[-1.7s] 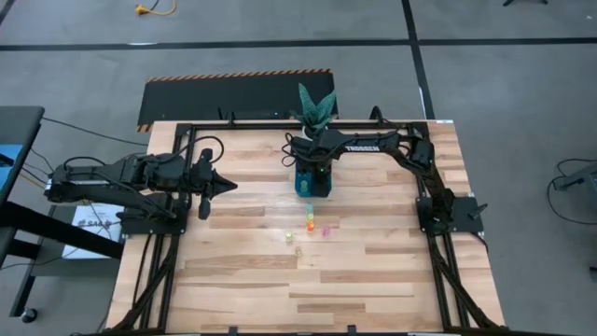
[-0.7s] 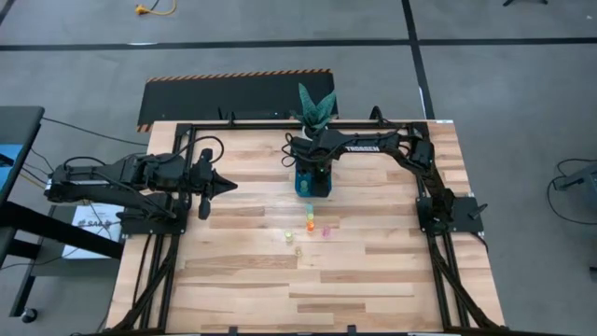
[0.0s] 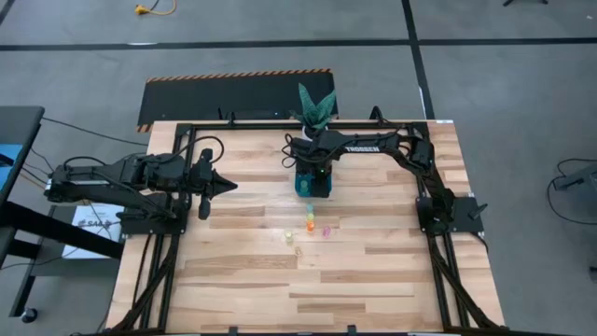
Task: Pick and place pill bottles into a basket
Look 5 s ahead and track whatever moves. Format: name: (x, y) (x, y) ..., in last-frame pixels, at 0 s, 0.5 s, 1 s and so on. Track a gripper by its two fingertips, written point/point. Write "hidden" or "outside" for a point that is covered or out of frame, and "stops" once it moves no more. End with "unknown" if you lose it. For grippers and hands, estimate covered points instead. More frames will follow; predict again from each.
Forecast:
robot's right gripper: (318, 186)/(319, 178) (321, 187)/(322, 179) (320, 186)/(320, 179) (317, 185)/(317, 178) (313, 184)/(313, 176) (310, 175)/(310, 167) (334, 184)/(336, 176) (327, 217)/(327, 208) (328, 235)/(329, 222) (327, 239)/(327, 225) (326, 240)/(327, 226)

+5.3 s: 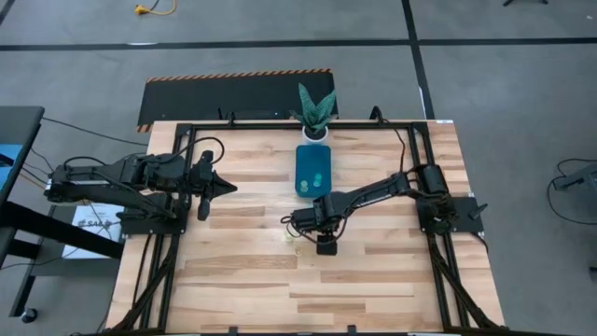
robot's right gripper: (325, 238)/(326, 224) (326, 233)/(326, 226) (333, 228)/(333, 223) (322, 205)/(322, 199) (313, 169)/(313, 164) (312, 153)/(313, 148) (310, 159)/(311, 155) (316, 177)/(316, 172) (320, 187)/(320, 182) (317, 188)/(317, 183) (315, 189)/(315, 184)

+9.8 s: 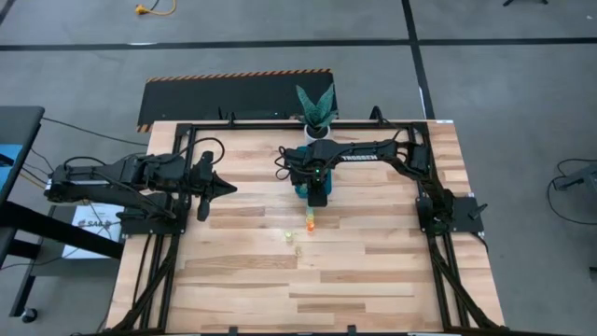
robot's left gripper: (238, 189)/(238, 189) (238, 189)/(238, 189) (238, 189)/(238, 189) (238, 189)/(238, 189) (238, 189)/(238, 189) (246, 194)/(246, 194) (259, 222)/(259, 222) (273, 241)/(272, 243) (287, 237)/(282, 246) (294, 233)/(287, 243) (295, 227)/(288, 236)
robot's right gripper: (314, 194)/(314, 185) (315, 194)/(315, 186) (317, 194)/(317, 186) (313, 188)/(313, 180) (323, 195)/(323, 187) (336, 221)/(334, 211) (356, 217)/(358, 208) (361, 208)/(366, 201) (363, 211)/(368, 203) (380, 201)/(386, 194) (380, 199)/(386, 192)

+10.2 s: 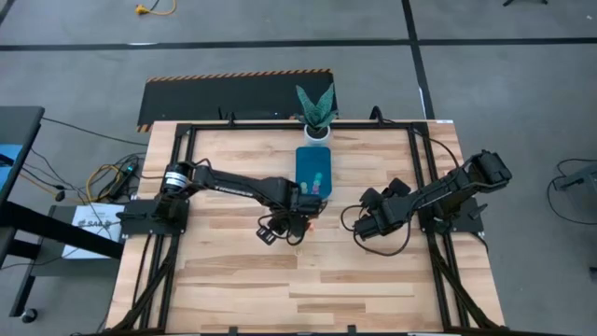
robot's left gripper: (288, 224)/(283, 229) (289, 198)/(286, 203) (279, 166)/(278, 171) (290, 161)/(288, 165) (304, 165)/(301, 169) (306, 161)/(303, 165) (306, 160)/(304, 164) (308, 165)/(305, 169) (306, 168)/(304, 172) stops

